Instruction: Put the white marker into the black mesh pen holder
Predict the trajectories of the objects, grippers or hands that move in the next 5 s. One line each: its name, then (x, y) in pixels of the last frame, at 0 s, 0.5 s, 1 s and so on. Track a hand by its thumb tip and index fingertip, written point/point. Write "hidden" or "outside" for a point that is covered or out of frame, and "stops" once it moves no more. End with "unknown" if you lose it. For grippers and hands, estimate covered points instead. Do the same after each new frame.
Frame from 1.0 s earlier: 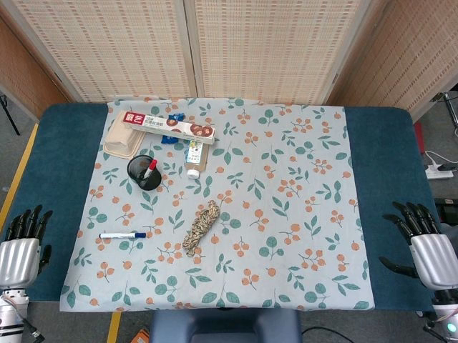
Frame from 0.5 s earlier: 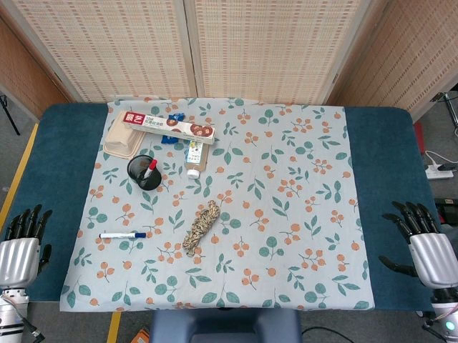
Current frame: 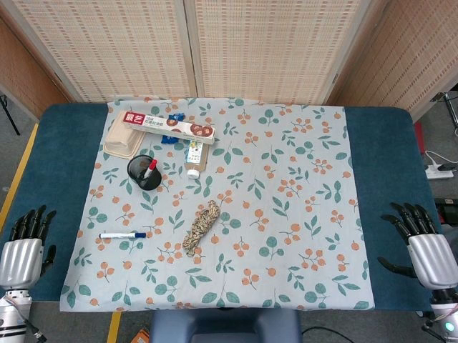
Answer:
white marker with blue cap: (122, 235) (122, 235) (122, 235) (122, 235) (122, 235) (122, 237) (121, 236) (107, 210) (106, 175) (131, 155) (143, 154)
left robot hand: (53, 246)/(55, 212) (97, 247)/(103, 216) (145, 244)/(150, 222) (145, 234)/(147, 219) (145, 234)/(146, 222) (144, 235)/(143, 224) (142, 233)/(141, 223) (124, 210)/(125, 201) (113, 176)/(118, 168) (128, 153)/(133, 145) (138, 153)/(143, 137)
right robot hand: (378, 258)/(381, 217) (379, 258)/(381, 216) (382, 257)/(386, 215) (383, 256)/(388, 214) stops

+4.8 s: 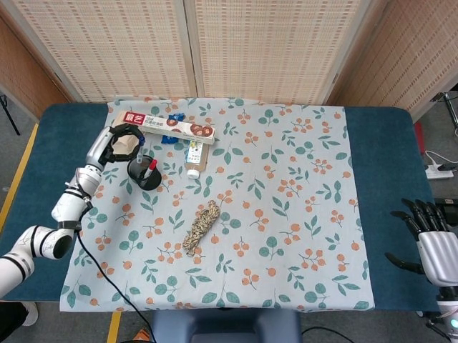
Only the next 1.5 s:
white marker with blue cap: (140, 151) (146, 159) stops
left robot hand: (138, 146)/(142, 138) (138, 163)/(145, 135) (131, 163)/(138, 131) (75, 196)/(82, 167)
right robot hand: (386, 254)/(391, 212) (384, 254)/(390, 213) (383, 255)/(388, 214) (374, 261)/(377, 220)

